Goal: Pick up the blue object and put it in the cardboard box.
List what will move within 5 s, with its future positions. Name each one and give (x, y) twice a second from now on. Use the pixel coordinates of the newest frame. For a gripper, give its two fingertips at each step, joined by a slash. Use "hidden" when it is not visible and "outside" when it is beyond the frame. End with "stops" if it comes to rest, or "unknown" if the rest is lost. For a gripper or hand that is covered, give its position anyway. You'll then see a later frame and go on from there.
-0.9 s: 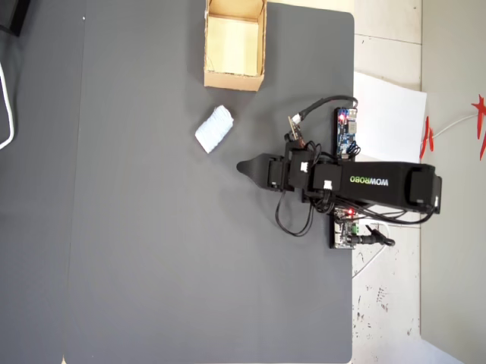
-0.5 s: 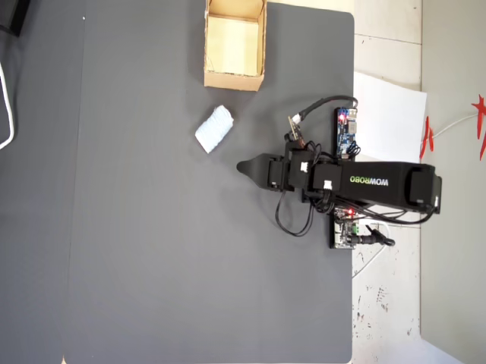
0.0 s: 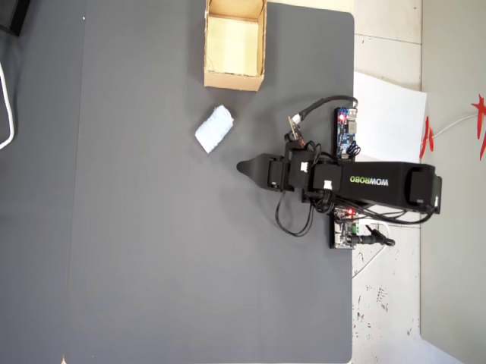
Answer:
light blue yarn spool: (215, 129) (215, 129) (215, 129) (215, 129) (215, 129) (215, 129) (214, 128) (214, 128) (210, 115) (233, 62) (236, 53)
black robot gripper: (237, 167)/(240, 168) (237, 167)/(240, 168) (237, 164)/(240, 168) (235, 156)/(242, 166) (225, 134)/(237, 156) (209, 115)/(225, 142) (205, 114)/(222, 140) (206, 116)/(220, 137) (204, 102)/(217, 125) (232, 46)/(237, 74) (238, 22)/(240, 56)

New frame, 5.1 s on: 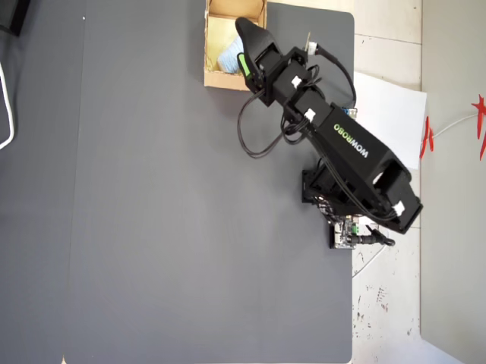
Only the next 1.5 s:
black robot gripper: (238, 19)/(240, 54) (223, 88)/(231, 110) (229, 120)/(235, 134) (235, 152)/(238, 157)

